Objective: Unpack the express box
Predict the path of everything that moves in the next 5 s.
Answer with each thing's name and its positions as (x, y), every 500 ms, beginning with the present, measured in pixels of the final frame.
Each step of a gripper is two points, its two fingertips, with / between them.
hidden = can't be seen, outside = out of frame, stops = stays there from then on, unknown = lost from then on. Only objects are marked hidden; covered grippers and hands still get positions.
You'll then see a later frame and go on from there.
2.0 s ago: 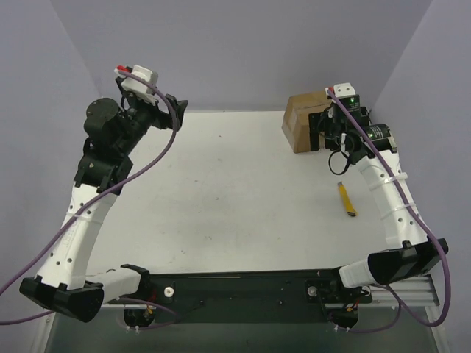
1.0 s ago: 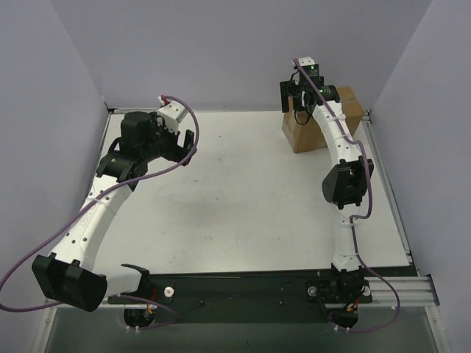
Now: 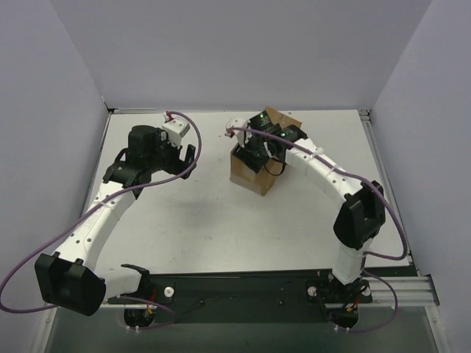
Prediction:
brown cardboard box: (265, 151) (246, 170) (239, 170) (225, 169) (219, 168) stops
yellow utility knife: hidden (347, 199) (347, 199) (347, 199) (347, 199) (347, 199) (347, 199) (347, 199) (344, 185) (284, 170) (262, 171)
robot's left gripper: (174, 153)/(196, 165) (184, 164)/(201, 172) (193, 184)/(205, 194) (189, 185)/(201, 198) (189, 171)/(205, 184) (190, 174)/(206, 187) (190, 173)/(206, 186) (191, 168)/(206, 182) (196, 157)/(211, 172) (222, 150)/(229, 177) (219, 149)/(226, 173)
robot's right gripper: (249, 166)/(256, 156) (282, 151)/(295, 143) (262, 158)/(269, 154) (281, 142)/(290, 139) (345, 197)/(359, 192) (343, 204)/(354, 199) (342, 209)/(351, 205) (346, 213)/(349, 211) (343, 198)/(347, 196) (286, 187)/(288, 183) (266, 188)/(268, 184)

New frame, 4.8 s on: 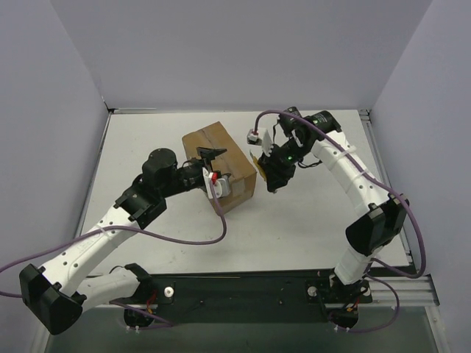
yellow utility knife: (262, 171) hidden hidden (274, 229) (274, 229) (270, 213) (264, 201) (257, 198) (255, 199) (258, 187) (260, 158)
robot's left gripper: (226, 149)/(231, 173) (198, 166)/(207, 189) (196, 172)/(207, 195) (198, 180)/(207, 204) (201, 178)/(210, 202) (202, 179)/(210, 204) (223, 177)/(223, 201) (242, 178)/(239, 199) (245, 179)/(243, 193) (247, 191)/(247, 192) (243, 155)/(244, 157)
robot's right gripper: (268, 189)/(269, 185) (293, 212)/(294, 207) (291, 236)/(291, 232) (291, 228)/(293, 203) (290, 239)/(287, 224) (290, 237)/(289, 231) (275, 209)/(275, 203) (267, 207)/(267, 201) (266, 210)/(266, 204) (268, 208)/(268, 203) (282, 163)/(288, 152)

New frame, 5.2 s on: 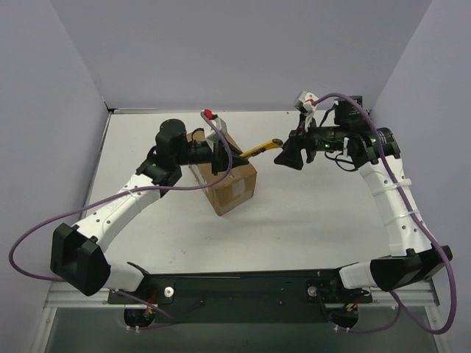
yellow utility knife: (261, 149) (260, 146) (261, 142) (263, 138) (266, 135) (267, 135) (260, 137) (259, 137) (259, 136) stops
robot's left gripper: (248, 158)/(249, 160) (252, 158)/(252, 159) (253, 155)/(253, 157) (256, 154)/(256, 157) (249, 153)/(250, 160) (233, 153)/(236, 163) (244, 156)/(245, 162) (246, 157)/(246, 159) (245, 155)/(245, 155) (231, 162)/(233, 165) (237, 147)/(242, 157)
robot's right gripper: (274, 159)/(280, 148) (260, 151)/(262, 146) (259, 149)/(259, 147) (254, 148)/(255, 144) (260, 139)/(261, 138) (265, 136)/(266, 135) (257, 141)/(258, 139) (256, 140)/(257, 139) (257, 139)/(257, 137) (258, 136)/(259, 135) (258, 135)/(259, 134)

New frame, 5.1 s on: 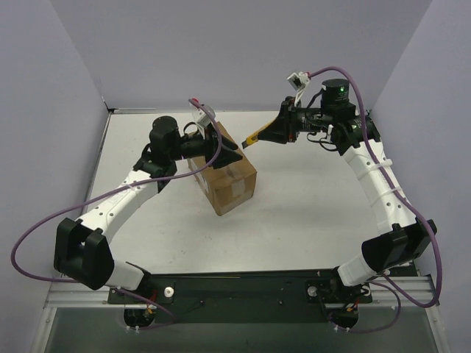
brown cardboard box: (219, 168) (219, 168) (219, 168) (219, 168) (219, 168) (221, 169) (223, 169) (227, 171) (236, 178) stops
yellow utility knife: (261, 134) (260, 135) (256, 141) (255, 141) (259, 134) (267, 135) (277, 138) (282, 139) (270, 133) (247, 127) (226, 126)
robot's left gripper: (238, 146)/(243, 156) (245, 149)/(245, 149) (240, 155)/(240, 155) (232, 162)/(232, 162) (217, 184)/(217, 184) (190, 130)/(193, 131) (173, 120)/(173, 120) (192, 149)/(192, 149) (178, 157)/(188, 162) (193, 142)/(203, 144) (200, 142)/(207, 142)
robot's right gripper: (258, 136)/(258, 135) (256, 138)/(257, 136) (254, 142)/(255, 141) (251, 148)/(251, 147) (259, 136)/(260, 134) (266, 139)/(268, 137) (275, 146)/(277, 144) (279, 144)/(281, 142) (265, 134)/(267, 132) (241, 130)/(243, 128) (219, 128)/(221, 126)

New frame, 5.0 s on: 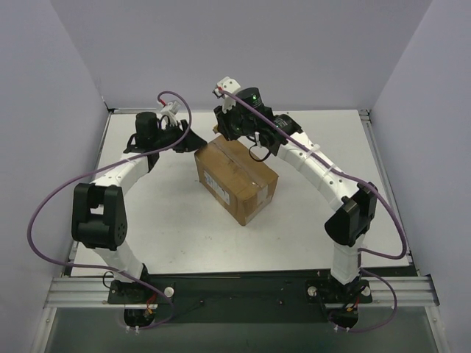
brown cardboard box: (236, 178) (236, 178) (236, 178) (236, 178) (237, 179) (238, 180) (238, 183) (238, 184) (238, 185) (237, 187) (237, 192)
yellow utility knife: (224, 126) (222, 126) (221, 126) (220, 130) (221, 133) (221, 135) (223, 138) (224, 140) (227, 147) (233, 154) (233, 159)
robot's left gripper: (200, 142)/(207, 142) (201, 144)/(207, 144) (202, 144)/(207, 144) (203, 144)/(207, 144) (203, 145)/(207, 145) (204, 145)/(208, 145) (207, 146)/(210, 146) (208, 147)/(210, 146) (208, 146)/(209, 146) (206, 146)/(206, 146) (193, 148)/(194, 147)
robot's right gripper: (219, 128)/(221, 126) (216, 129)/(218, 127) (214, 129)/(216, 128) (214, 133)/(216, 132) (213, 137)/(216, 135) (215, 138)/(218, 137) (218, 140)/(221, 139) (219, 142)/(221, 141) (222, 148)/(224, 146) (228, 157)/(230, 156) (228, 163)/(231, 161)

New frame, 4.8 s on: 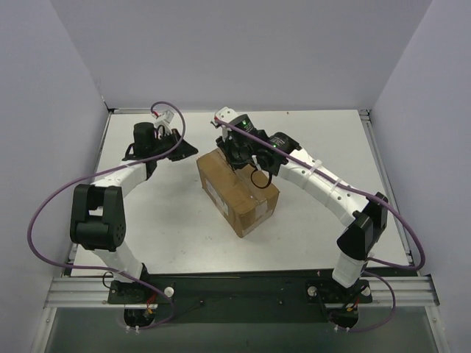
yellow utility knife: (234, 157) (230, 162) (228, 164) (229, 166) (232, 168) (240, 172) (251, 178) (262, 181) (269, 184) (276, 186) (292, 195)
robot's left gripper: (197, 150)/(197, 150) (203, 143)/(206, 144) (207, 150)/(207, 150) (218, 162)/(218, 162) (216, 159)/(216, 159) (215, 159)/(215, 159) (214, 158)/(214, 158) stops
robot's right gripper: (228, 161)/(230, 159) (225, 167)/(226, 165) (220, 172)/(221, 170) (221, 171)/(223, 169) (226, 172)/(228, 170) (235, 176)/(237, 174) (246, 183)/(248, 181) (258, 184)/(260, 182) (267, 187)/(269, 185) (275, 189)/(277, 187) (295, 200)/(297, 199)

